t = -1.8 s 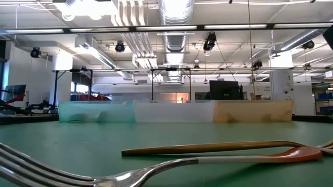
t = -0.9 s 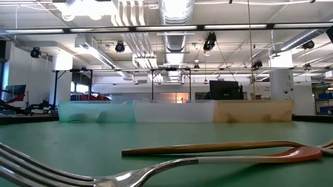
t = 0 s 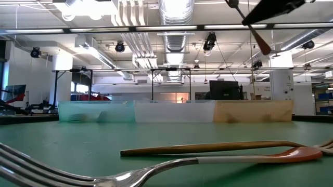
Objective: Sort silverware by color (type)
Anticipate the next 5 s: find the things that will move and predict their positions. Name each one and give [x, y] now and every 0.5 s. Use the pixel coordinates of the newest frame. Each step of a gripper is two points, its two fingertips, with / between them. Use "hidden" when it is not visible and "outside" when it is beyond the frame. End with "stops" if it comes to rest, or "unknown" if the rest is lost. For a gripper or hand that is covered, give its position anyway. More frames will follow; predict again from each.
fork with red and white handle: [247, 22] [216, 55] [191, 69] hidden hidden hidden hidden hidden hidden hidden hidden
robot's right gripper: [243, 25]/[243, 25] [216, 57]/[216, 57] [188, 66]/[188, 66] [180, 80]/[181, 80] [229, 74]/[229, 79] outside outside outside outside outside outside

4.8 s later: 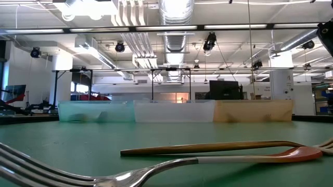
fork with red and white handle: hidden hidden hidden hidden hidden hidden [278, 53] [214, 44] [177, 66] hidden hidden
robot's right gripper: outside outside outside outside outside outside [298, 50]/[298, 50] [207, 32]/[207, 32] [169, 65]/[169, 65] [164, 74]/[164, 74] [180, 76]/[183, 76]

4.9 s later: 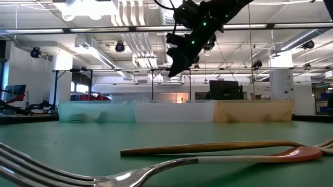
gold fork: [232, 147] [232, 147] [232, 147] [232, 147] [234, 137] [229, 100] [206, 12] [222, 3] [223, 11] [224, 19] [217, 20]
robot's left gripper: outside outside outside outside outside outside outside [142, 26]/[142, 26] outside [133, 6]/[133, 6] outside
robot's right gripper: [171, 76]/[173, 75] [242, 58]/[239, 65] [252, 81]/[241, 86] [267, 148]/[256, 146] [254, 146]/[252, 146] [221, 91]/[221, 91] [203, 6]/[203, 6] outside [227, 15]/[227, 15] [223, 16]/[223, 16] [211, 21]/[211, 21]

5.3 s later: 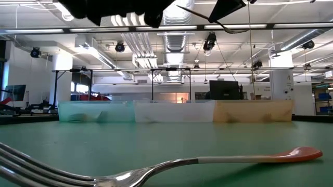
gold fork: [213, 20] [205, 19] [197, 18] [191, 21] [190, 22] [189, 22] [189, 17] [188, 16] [188, 16] [172, 29] [145, 51]
robot's left gripper: outside outside [160, 0]/outside outside outside outside [173, 2]/outside outside outside outside [173, 25]/[173, 24]
robot's right gripper: [211, 22]/[211, 22] [219, 14]/[219, 14] [189, 5]/[189, 6] [183, 13]/[183, 13] [183, 13]/[183, 13] [182, 11]/[183, 11] [180, 4]/[180, 4] [180, 3]/[180, 4] [180, 4]/[180, 4] [180, 4]/[180, 5] outside/[192, 8]

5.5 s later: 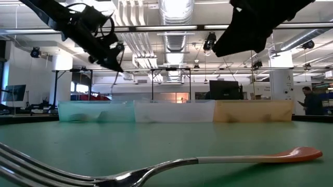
gold fork: [118, 73] [97, 104] hidden hidden hidden hidden hidden hidden hidden hidden hidden
robot's left gripper: [123, 72]/[123, 72] [107, 81]/[108, 81] [103, 77]/[104, 77] [34, 95]/[35, 92] outside outside outside outside outside outside outside
robot's right gripper: [214, 51]/[217, 55] [211, 58]/[215, 61] [211, 58]/[215, 61] [225, 74]/[228, 76] [225, 76]/[229, 77] [225, 76]/[227, 75] stops

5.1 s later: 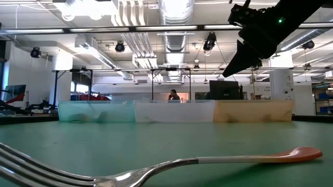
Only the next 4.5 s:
black fork: hidden hidden [8, 132] [27, 94] [73, 60] [146, 60] [164, 63] [183, 79] [189, 82] [184, 53]
robot's left gripper: outside outside outside outside [67, 64]/[67, 64] [145, 63]/[145, 63] [156, 65]/[156, 65] [180, 81]/[180, 81] [184, 85]/[184, 85] [186, 52]/[186, 52]
robot's right gripper: [225, 75]/[227, 74] [225, 75]/[227, 75] [225, 76]/[227, 75] [225, 75]/[227, 75] [225, 76]/[227, 75] [225, 75]/[227, 75] [225, 76]/[227, 75] [223, 74]/[225, 74] [215, 70]/[218, 71] [205, 64]/[209, 65]

